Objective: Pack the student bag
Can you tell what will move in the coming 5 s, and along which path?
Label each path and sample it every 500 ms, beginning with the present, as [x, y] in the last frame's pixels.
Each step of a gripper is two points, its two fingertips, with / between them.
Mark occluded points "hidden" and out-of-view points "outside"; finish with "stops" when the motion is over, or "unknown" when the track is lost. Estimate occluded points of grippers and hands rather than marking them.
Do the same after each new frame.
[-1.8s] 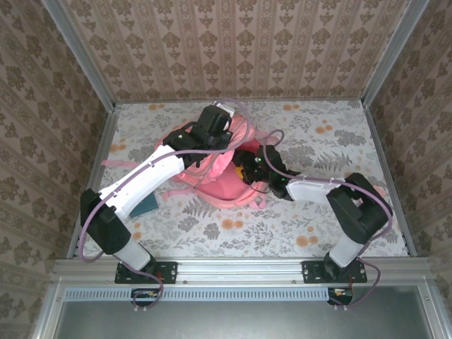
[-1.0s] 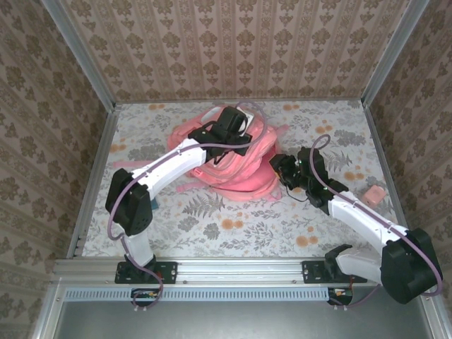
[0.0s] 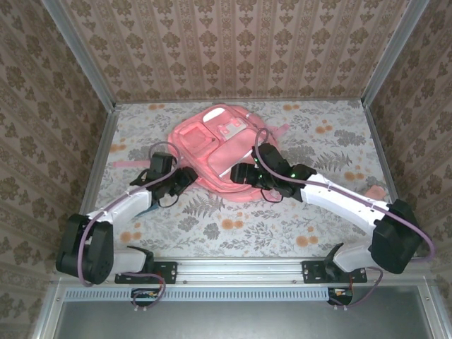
pink backpack: [225, 152] [225, 152] [225, 152] [225, 152] [226, 150] [227, 147] [231, 144] [232, 143] stops
robot's left gripper: [188, 183]/[195, 176] [197, 185]/[201, 178] [201, 184]/[204, 179] [197, 186]/[200, 180] [199, 188]/[202, 183] [203, 180]/[204, 180] [214, 170]/[214, 170] [214, 169]/[214, 169] [216, 167]/[216, 167] [220, 166]/[220, 165] [219, 168]/[219, 168]
robot's right gripper: [234, 173]/[252, 177] [225, 176]/[243, 179] [224, 178]/[241, 181] [223, 179]/[240, 182] [221, 180]/[238, 182] [215, 192]/[230, 191] [219, 194]/[229, 193] [220, 183]/[228, 182] [219, 177]/[229, 175] [231, 171]/[235, 171] [246, 179]/[247, 179]

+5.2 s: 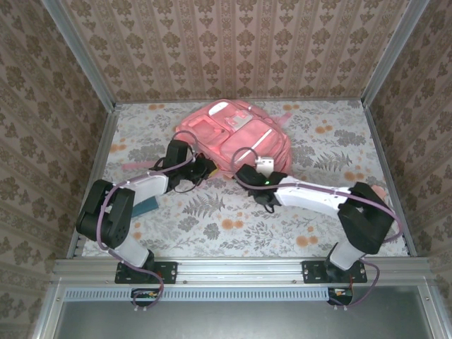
pink backpack: [234, 141] [231, 142] [230, 143] [226, 143] [222, 143] [218, 143] [219, 144] stops
robot's left gripper: [217, 168]/[217, 168] [207, 168]/[207, 168] [203, 168]/[204, 167] [194, 168]/[199, 161] [184, 182]/[192, 170] [193, 182]/[199, 171] [199, 180]/[200, 178] [199, 179]/[199, 178] [199, 179]/[199, 178] [198, 179]/[199, 178] [190, 176]/[190, 175]
robot's right gripper: [263, 182]/[264, 182] [253, 187]/[267, 184] [250, 188]/[256, 186] [245, 188]/[246, 187] [210, 184]/[211, 184] [206, 185]/[206, 185] [215, 189]/[215, 189] [249, 185]/[250, 185] [240, 186]/[247, 184] [246, 180]/[247, 180] [252, 180]/[253, 180]

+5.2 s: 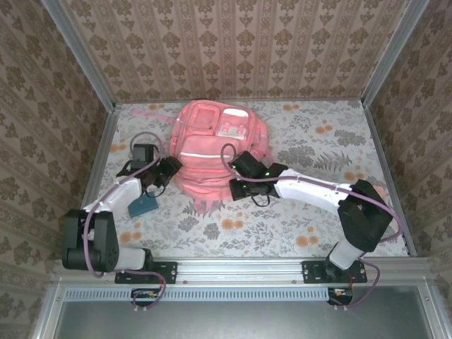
pink backpack: [218, 149] [215, 149] [215, 149] [215, 149] [217, 150] [221, 151] [227, 154] [229, 155] [229, 155] [227, 151] [225, 152]
robot's left gripper: [174, 175]/[180, 166] [168, 181]/[177, 168] [181, 186]/[186, 177] [183, 184]/[183, 184] [182, 184]/[182, 184] [181, 188]/[189, 177] [204, 165]/[224, 167] [232, 164]/[243, 180] [234, 167]/[242, 182] [236, 169]/[237, 170] [230, 165]/[230, 165]
robot's right gripper: [234, 189]/[235, 189] [213, 189]/[213, 188] [212, 190]/[212, 190] [219, 190]/[219, 190] [253, 178]/[253, 178] [268, 171]/[269, 171] [270, 159]/[292, 161] [284, 157]/[306, 164] [283, 157]/[304, 164] [275, 159]/[293, 165] [257, 138]/[268, 146]

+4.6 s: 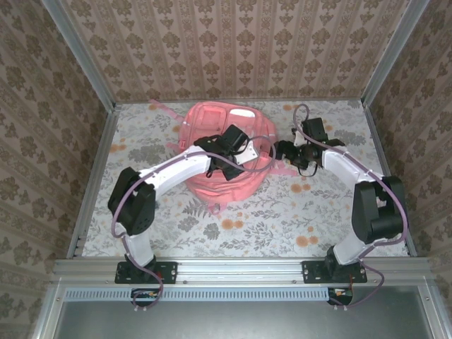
robot's left gripper: [235, 167]/[236, 168] [230, 165]/[230, 165] [230, 164]/[230, 165] [229, 165]/[229, 165] [229, 166]/[229, 166] [229, 166]/[229, 166] [229, 165]/[229, 166] [229, 164]/[229, 164] [231, 164]/[231, 164] [230, 152]/[241, 163] [236, 159]/[241, 168]
robot's right gripper: [271, 154]/[287, 161] [255, 138]/[266, 146] [249, 141]/[259, 149] [253, 147]/[260, 152] [255, 149]/[260, 153] [257, 150]/[260, 152] [258, 154]/[259, 155] [257, 162]/[258, 162] [244, 182]/[244, 182] [264, 169]/[265, 169] [270, 162]/[270, 162]

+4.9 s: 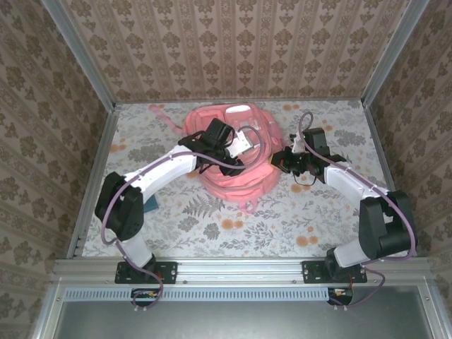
pink backpack: [234, 151] [234, 151] [236, 150] [240, 149] [242, 148] [243, 146] [242, 147] [240, 148] [238, 148] [237, 148] [234, 149]
robot's left gripper: [235, 157]/[241, 167] [237, 164]/[238, 165] [234, 162]/[234, 162] [237, 155]/[237, 155] [239, 152]/[239, 152] [241, 147]/[241, 147] [240, 147]/[240, 147] [234, 149]/[234, 149] [232, 150]/[232, 150] [233, 152]/[233, 152] [220, 147]/[232, 151]
robot's right gripper: [270, 161]/[270, 161] [270, 162]/[270, 162] [257, 173]/[257, 174] [250, 175]/[251, 175] [244, 174]/[247, 175] [261, 163]/[269, 170] [263, 165]/[267, 170] [260, 156]/[270, 165] [261, 152]/[271, 163] [252, 147]/[260, 159] [242, 146]/[244, 151]

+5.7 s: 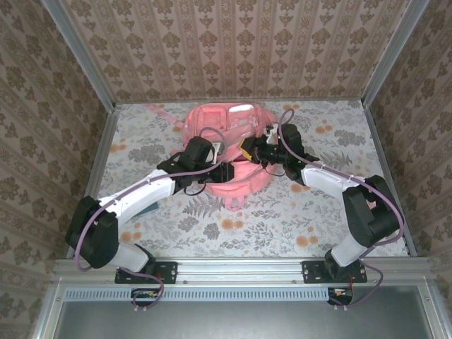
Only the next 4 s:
small pink case: [374, 196] hidden hidden hidden [374, 196] hidden hidden [368, 201] [356, 188]
robot's left gripper: [225, 172]/[233, 173] [228, 171]/[231, 171] [222, 173]/[222, 173] [202, 178]/[202, 178] [183, 170]/[200, 168] [174, 152]/[199, 150] [173, 141]/[198, 138] [177, 142]/[202, 139] [190, 143]/[213, 146]
robot's right gripper: [238, 146]/[239, 149] [238, 146]/[239, 149] [239, 148]/[240, 150] [242, 149]/[243, 151] [252, 158]/[265, 169] [325, 160]/[347, 175] [366, 179]/[385, 199] [364, 189]/[379, 206] [358, 178]/[370, 189]

